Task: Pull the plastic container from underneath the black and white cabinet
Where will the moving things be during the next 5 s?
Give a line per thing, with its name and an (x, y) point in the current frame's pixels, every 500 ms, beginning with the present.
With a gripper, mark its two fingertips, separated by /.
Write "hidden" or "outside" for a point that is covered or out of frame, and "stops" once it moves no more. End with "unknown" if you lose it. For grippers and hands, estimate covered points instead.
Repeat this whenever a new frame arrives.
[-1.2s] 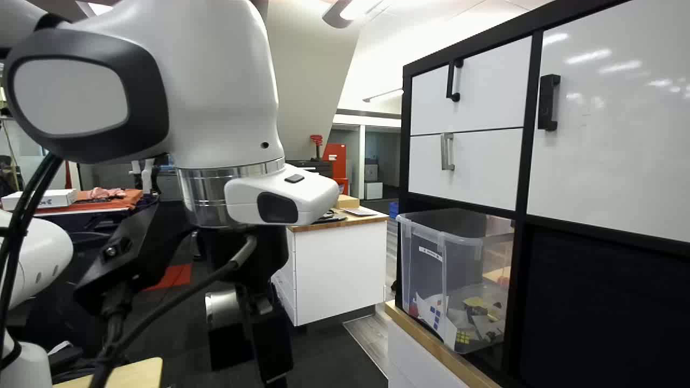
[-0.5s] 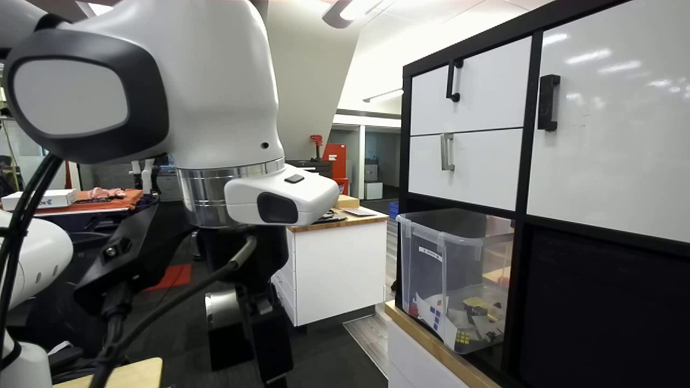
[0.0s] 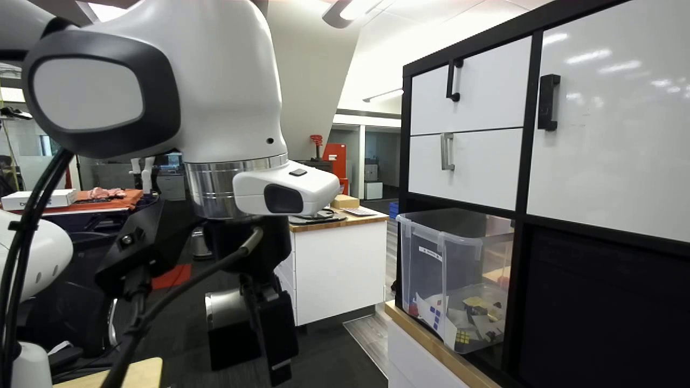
gripper: (280, 379)/(261, 328) (302, 325)/(274, 298) (314, 294)/(283, 279) (342, 272)/(309, 265) (369, 257)/(336, 254) (371, 256)/(338, 253) (372, 254)/(339, 252) (390, 244)/(357, 246) (409, 235)/(374, 242) (421, 220)/(387, 232) (425, 222)/(393, 237)

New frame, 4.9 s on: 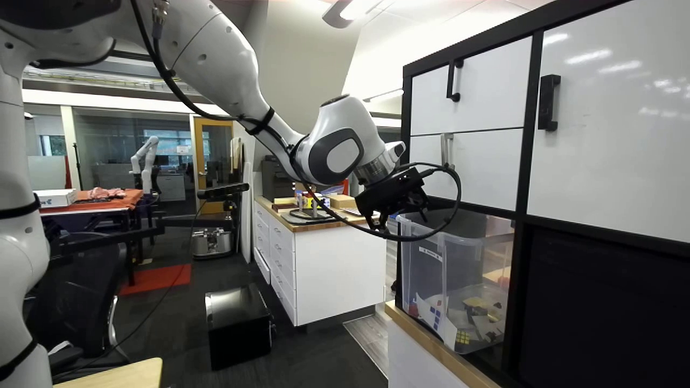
clear plastic container: (457, 278) (457, 278) (457, 278) (457, 279) (456, 279) (452, 282) (445, 286) (440, 289) stops
gripper: (424, 221)/(392, 236) (430, 221)/(399, 237) (437, 219)/(408, 236) (433, 231)/(414, 242) (432, 232)/(421, 239) (423, 235)/(412, 242) (407, 239)/(395, 247) (402, 239)/(383, 251) (397, 235)/(363, 253) (399, 236)/(360, 249) (401, 235)/(360, 241)

